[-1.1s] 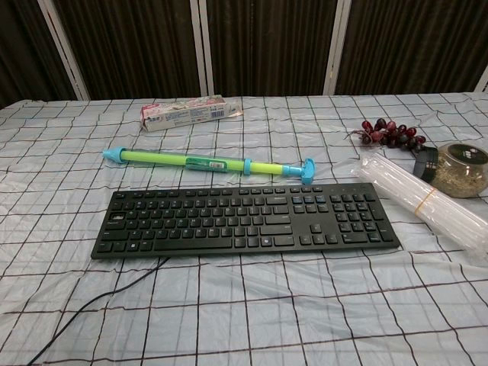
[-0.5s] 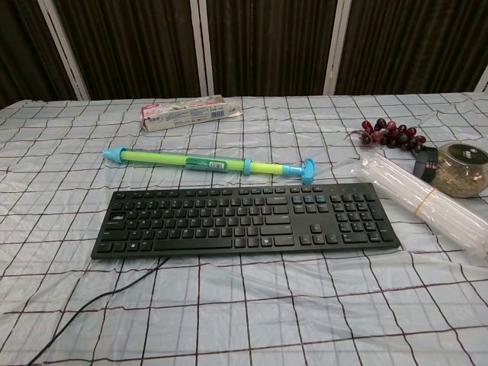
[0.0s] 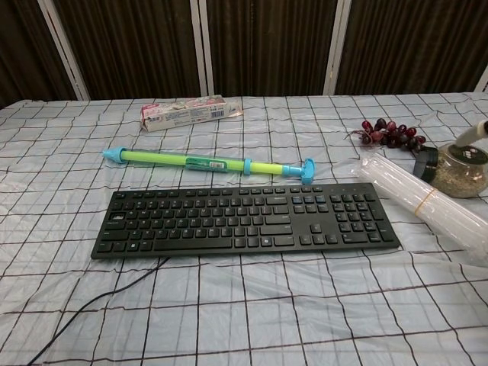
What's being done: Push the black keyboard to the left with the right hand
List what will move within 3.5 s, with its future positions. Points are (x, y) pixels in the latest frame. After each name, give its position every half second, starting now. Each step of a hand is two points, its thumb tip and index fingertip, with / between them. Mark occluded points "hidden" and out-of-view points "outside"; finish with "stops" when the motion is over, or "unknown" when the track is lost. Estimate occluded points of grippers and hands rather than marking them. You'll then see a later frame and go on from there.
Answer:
black keyboard: (245, 220) (245, 220) (245, 220) (245, 220) (245, 220) (242, 220) (232, 222) (232, 222)
right robot hand: (486, 203)/(456, 144) (415, 245)/(383, 201) (398, 244)/(373, 204) (397, 248)/(374, 210) (394, 254)/(372, 215) (389, 255)/(367, 215) (381, 231)/(357, 185) (400, 159)/(368, 95)

